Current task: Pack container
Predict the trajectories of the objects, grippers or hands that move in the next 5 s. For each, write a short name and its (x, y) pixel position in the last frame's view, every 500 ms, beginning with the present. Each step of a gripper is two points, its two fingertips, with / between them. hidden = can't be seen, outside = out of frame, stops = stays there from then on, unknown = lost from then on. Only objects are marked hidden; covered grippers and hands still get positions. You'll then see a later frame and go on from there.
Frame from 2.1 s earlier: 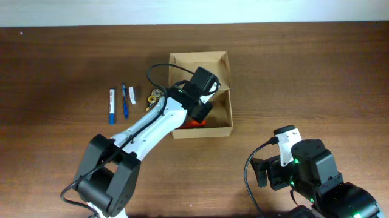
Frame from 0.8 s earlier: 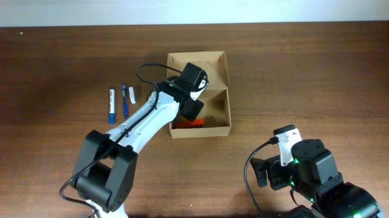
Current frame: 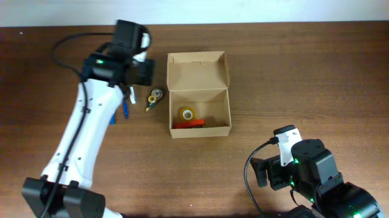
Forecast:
small white eraser: (132, 95) (132, 95) hidden hidden hidden hidden hidden (198, 79) (210, 100) (217, 112) (218, 113)
robot's left gripper: (127, 69)/(148, 73) (124, 92)/(143, 91) (131, 98)/(147, 98) (130, 98)/(144, 96) (129, 100)/(142, 99) (134, 102)/(138, 101) (134, 85)/(136, 85) (183, 74)/(185, 75) (208, 111)/(209, 113) (212, 122)/(212, 123) (216, 116)/(216, 118)

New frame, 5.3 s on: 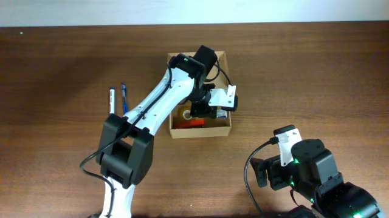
small white eraser: (219, 113) (221, 108) hidden hidden hidden hidden hidden (220, 122) stops
robot's left gripper: (216, 116)/(216, 118) (220, 107)/(221, 109) (214, 113)/(215, 113) (219, 122)/(221, 122) (220, 121)/(222, 121) (221, 123)/(228, 122) (220, 123)/(229, 122) (217, 115)/(226, 116) (169, 82)/(178, 82) (124, 75)/(134, 75) (135, 86)/(137, 87)

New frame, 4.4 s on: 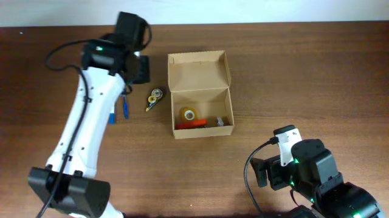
robot's left gripper: (126, 76)/(136, 75) (133, 83)/(137, 84) (134, 92)/(153, 99) (137, 94)/(160, 104) (142, 94)/(164, 103) (144, 94)/(165, 104) (147, 96)/(168, 105) (150, 98)/(164, 103) (148, 97)/(161, 103) (149, 98)/(163, 103) (152, 97)/(164, 102)

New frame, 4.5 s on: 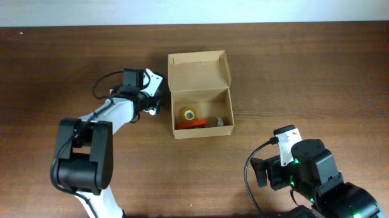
robot's left gripper: (149, 98)/(163, 103) (152, 97)/(164, 102) (154, 97)/(163, 101) (149, 91)/(158, 94) (152, 72)/(162, 77) (196, 92)/(203, 101) (198, 104)/(202, 113) (192, 102)/(196, 111) (191, 95)/(198, 109) (184, 101)/(192, 115) (146, 85)/(160, 96)

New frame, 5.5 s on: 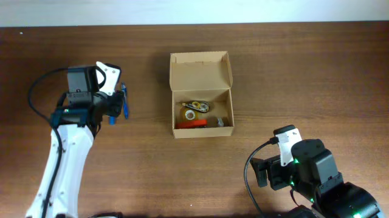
blue ballpoint pen: (125, 101) (125, 101) (125, 101) (125, 101) (125, 101) (125, 101) hidden hidden hidden (204, 119) (204, 119)
robot's left gripper: (103, 94)/(121, 98) (111, 102)/(127, 101) (118, 100)/(132, 99) (120, 98)/(133, 97) (123, 100)/(130, 99) (126, 102)/(127, 102) (137, 60)/(138, 60) (203, 85)/(203, 85) (203, 105)/(203, 106) (201, 98)/(204, 113) (184, 66)/(192, 82)

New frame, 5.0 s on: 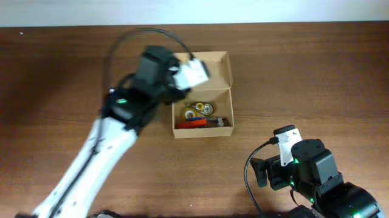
white marker with blue cap: (112, 106) (112, 106) (112, 106) (112, 106) (112, 106) (121, 105) (155, 98) (189, 91) (197, 104) (194, 103) (196, 101)
robot's left gripper: (178, 64)/(186, 80) (108, 77)/(123, 85) (105, 101)/(119, 103) (110, 105)/(122, 106) (111, 105)/(122, 106) (116, 106)/(117, 106) (134, 75)/(135, 76) (201, 82)/(202, 83) (202, 104)/(203, 105) (199, 104)/(199, 105) (202, 102)/(202, 103)

